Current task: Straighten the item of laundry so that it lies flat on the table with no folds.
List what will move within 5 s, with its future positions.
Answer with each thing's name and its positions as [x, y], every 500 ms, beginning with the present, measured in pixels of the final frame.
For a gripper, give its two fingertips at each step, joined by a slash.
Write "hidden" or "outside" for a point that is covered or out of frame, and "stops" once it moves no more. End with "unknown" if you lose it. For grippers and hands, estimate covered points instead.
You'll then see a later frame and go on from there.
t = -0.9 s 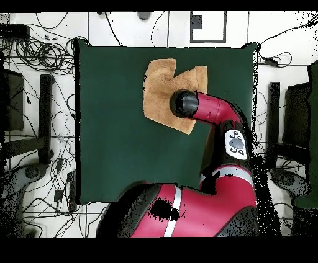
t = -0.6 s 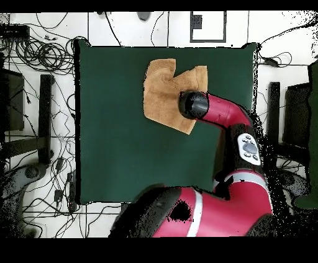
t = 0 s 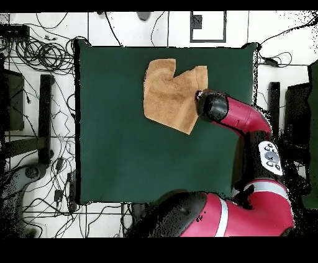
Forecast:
gripper: [209, 94]/[209, 94] [205, 93]/[205, 93] [208, 95]/[208, 95] [207, 95]/[207, 95] [204, 99]/[204, 99] [196, 102]/[196, 102] [192, 103]/[192, 103] stops

